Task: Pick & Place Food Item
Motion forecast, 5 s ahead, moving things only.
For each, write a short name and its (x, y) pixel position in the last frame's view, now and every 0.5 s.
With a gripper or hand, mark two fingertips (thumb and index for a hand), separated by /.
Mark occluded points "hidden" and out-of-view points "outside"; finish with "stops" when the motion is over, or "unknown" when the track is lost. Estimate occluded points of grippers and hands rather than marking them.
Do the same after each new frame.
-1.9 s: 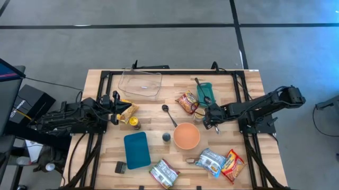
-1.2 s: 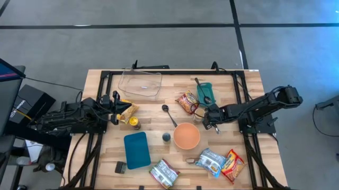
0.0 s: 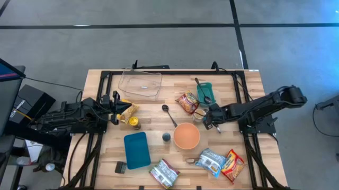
silver spoon: (213, 120) (212, 116) (211, 113) (210, 99) (211, 87) (210, 85) (206, 88) stops
robot's right gripper: (211, 120)/(211, 119) (211, 119)/(211, 119) (210, 113)/(211, 113) (207, 99)/(207, 98) (210, 84)/(210, 84) (207, 85)/(208, 84) (204, 88)/(204, 88) (202, 90)/(203, 89) (202, 90)/(203, 89) (202, 89)/(203, 88) (202, 86)/(203, 85)

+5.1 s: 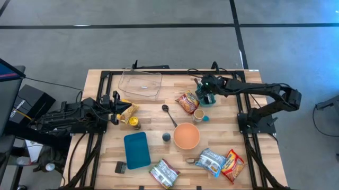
robot's right gripper: (203, 86)/(204, 86) (209, 83)/(209, 83) (208, 87)/(208, 87) (204, 97)/(204, 97) (201, 107)/(201, 107) (203, 118)/(203, 118) (209, 120)/(209, 120) (210, 126)/(210, 126) (210, 125)/(210, 125) (210, 121)/(210, 121) (209, 121)/(210, 119)

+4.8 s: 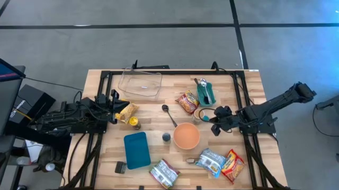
robot's right gripper: (209, 120)/(210, 120) (208, 122)/(211, 117) (204, 124)/(209, 114) (201, 122)/(206, 113) (200, 124)/(205, 115) (197, 123)/(202, 115) (194, 118)/(200, 110) (194, 117)/(200, 110) stops

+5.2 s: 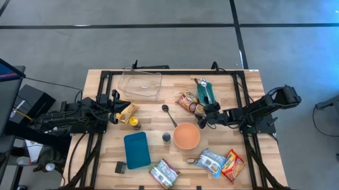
can with tan lid: (200, 111) (200, 111) (200, 110) (201, 109) (201, 106) (202, 104) (198, 102) (189, 101) (175, 103) (170, 106) (166, 108)
robot's left gripper: (131, 103)/(131, 103) (131, 103)/(131, 103) (131, 103)/(131, 103) (131, 103)/(131, 103) (130, 101)/(130, 101) (125, 97)/(125, 97) (124, 96)/(124, 96) (135, 98)/(135, 98) (150, 101)/(150, 101) (154, 105)/(154, 106) (155, 106)/(154, 113)
robot's right gripper: (195, 115)/(202, 108) (195, 114)/(201, 108) (195, 114)/(201, 107) (195, 114)/(201, 107) (195, 112)/(201, 106) (195, 108)/(200, 101) (190, 106)/(194, 98) (181, 108)/(184, 99) (171, 110)/(173, 101) (165, 113)/(166, 104) (163, 114)/(164, 105)

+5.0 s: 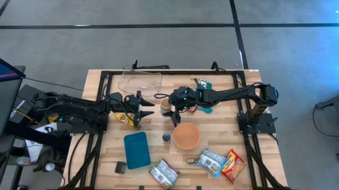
hand on the left: outside outside outside outside outside (255, 14)/(251, 14) (246, 13)/(242, 14) outside outside outside outside
robot's left gripper: (155, 106)/(154, 113) (156, 100)/(156, 112) (163, 100)/(163, 112) (168, 102)/(168, 114) (168, 102)/(168, 114) (171, 103)/(170, 115) stops

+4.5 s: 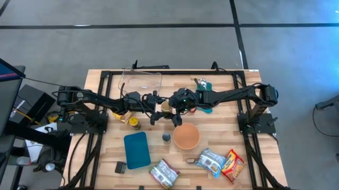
can with tan lid: (167, 109) (167, 109) (167, 108) (167, 108) (163, 110) (157, 112) (150, 125) (144, 133) (139, 138) (137, 143) (139, 149)
robot's left gripper: (171, 104)/(171, 113) (171, 104)/(171, 113) (171, 104)/(171, 113) (171, 104)/(171, 113) (169, 103)/(169, 112) (161, 107)/(161, 117) (154, 119)/(155, 130) (147, 127)/(148, 138) (142, 131)/(142, 142) (140, 139)/(139, 149) (144, 146)/(142, 157)
robot's right gripper: (164, 117)/(165, 108) (164, 117)/(165, 107) (168, 116)/(169, 104) (170, 115)/(171, 103) (176, 114)/(177, 102) (180, 112)/(182, 99) (179, 109)/(181, 97) stops

